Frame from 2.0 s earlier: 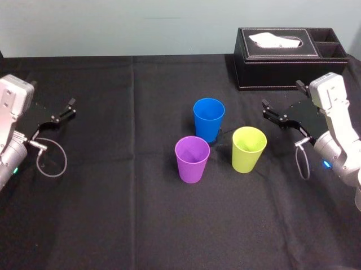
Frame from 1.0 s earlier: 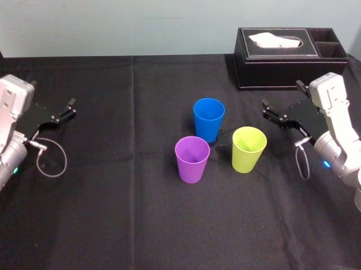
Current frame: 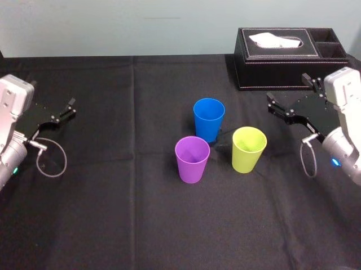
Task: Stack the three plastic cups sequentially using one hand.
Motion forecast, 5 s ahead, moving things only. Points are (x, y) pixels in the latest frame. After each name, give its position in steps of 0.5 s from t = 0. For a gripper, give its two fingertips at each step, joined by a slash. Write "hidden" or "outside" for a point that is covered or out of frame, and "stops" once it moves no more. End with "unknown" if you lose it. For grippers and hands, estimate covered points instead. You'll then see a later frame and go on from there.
lime green plastic cup: (248, 149) (248, 149) (248, 149) (248, 149) (248, 149) (248, 149) (248, 149) (248, 149) (246, 149) (248, 138) (244, 113)
right gripper: (269, 94)/(304, 75) (282, 122)/(315, 103) (269, 172)/(299, 151) (257, 170)/(286, 150) (244, 169)/(272, 150) (238, 164)/(266, 146) (231, 160)/(259, 142) (230, 159)/(256, 141) (232, 157)/(255, 143) (233, 145)/(257, 132) (228, 120)/(254, 107)

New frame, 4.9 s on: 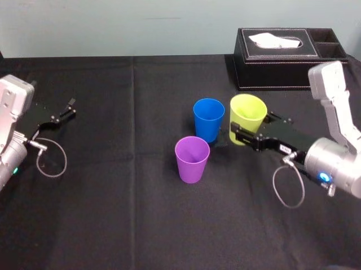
lime green plastic cup: (247, 119) (233, 91) (218, 79) (214, 82) (212, 87) (212, 90) (212, 96) (209, 110) (209, 115) stops
right gripper: (231, 125)/(257, 113) (217, 98)/(244, 85) (203, 86)/(229, 74) (200, 88)/(225, 76) (197, 92)/(222, 80) (198, 96)/(222, 85) (197, 102)/(222, 91) (196, 103)/(221, 89) (195, 104)/(223, 88) (201, 104)/(230, 84) (213, 143)/(240, 120)

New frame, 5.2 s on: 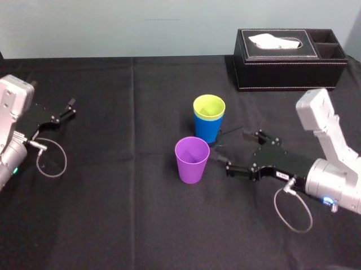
right gripper: (218, 159)/(244, 134) (206, 178)/(217, 148) (195, 180)/(206, 150) (187, 181)/(199, 150) (182, 179)/(196, 149) (179, 177)/(195, 148) (177, 175)/(194, 148) (176, 173)/(193, 149) (175, 171)/(192, 150) (176, 170)/(192, 151) (177, 167)/(193, 147)

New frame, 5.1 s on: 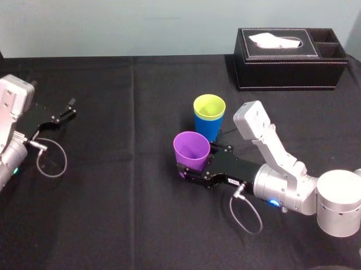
purple plastic cup: (191, 155) (194, 144) (196, 133) (200, 118) (209, 96) (212, 84) (213, 83) (214, 85) (214, 88) (213, 93) (212, 99)
right gripper: (177, 166)/(193, 146) (179, 155)/(197, 135) (181, 145)/(200, 123) (185, 130)/(205, 109) (193, 107)/(215, 87) (196, 95)/(218, 76) (198, 93)/(220, 75) (199, 95)/(221, 77) (199, 98)/(220, 79) (199, 103)/(220, 84) (198, 104)/(221, 86)

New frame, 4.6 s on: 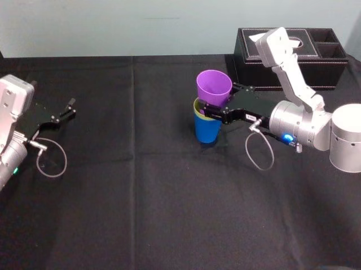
purple plastic cup: (213, 94) (212, 100) (211, 106) (209, 112) stops
right gripper: (199, 103)/(220, 86) (197, 105)/(221, 86) (196, 106)/(221, 86) (195, 107)/(222, 86) (221, 89)/(252, 73) (243, 96)/(279, 85) (248, 103)/(284, 93) stops

